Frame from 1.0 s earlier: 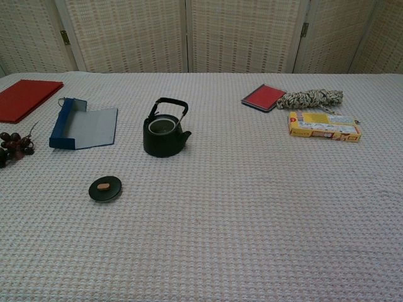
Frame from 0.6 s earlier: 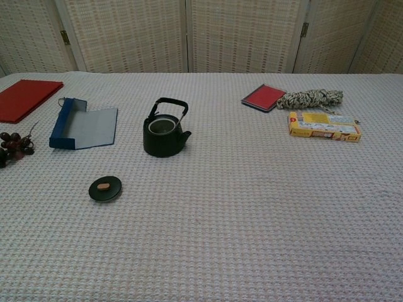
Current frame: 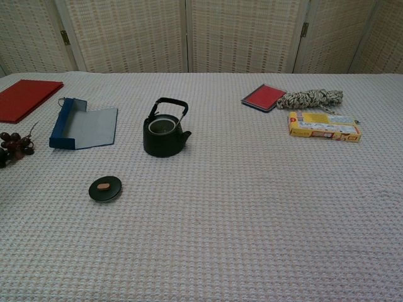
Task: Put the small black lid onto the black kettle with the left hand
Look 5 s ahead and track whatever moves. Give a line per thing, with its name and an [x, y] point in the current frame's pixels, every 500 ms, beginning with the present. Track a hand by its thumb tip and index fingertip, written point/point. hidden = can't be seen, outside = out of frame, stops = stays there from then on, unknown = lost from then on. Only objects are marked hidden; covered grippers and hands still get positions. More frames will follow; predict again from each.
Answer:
small black lid with wooden knob: [105, 189] [105, 189] [105, 189] [105, 189] [105, 189] [103, 189] [104, 175] [126, 141] [155, 125] [160, 120] [161, 121]
left robot hand: outside [31, 178]/[72, 138] [71, 201]/[113, 164] [81, 204]/[121, 169] [89, 201]/[123, 175] [93, 205]/[121, 182] [96, 190]/[122, 167] [119, 155]/[142, 132] [148, 137]/[171, 118] [152, 133]/[173, 115] [153, 132]/[176, 113]

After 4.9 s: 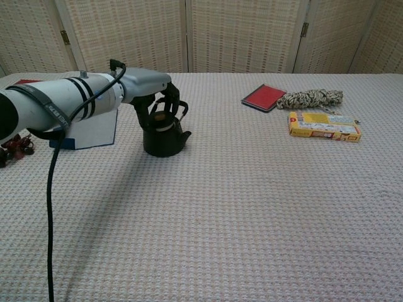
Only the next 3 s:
left robot hand: [152, 132]/[174, 115] [155, 133]/[184, 105] [148, 135]/[181, 105] [143, 146]/[174, 119] [139, 148]/[170, 120] [109, 124]/[135, 91] [31, 101]/[51, 59]

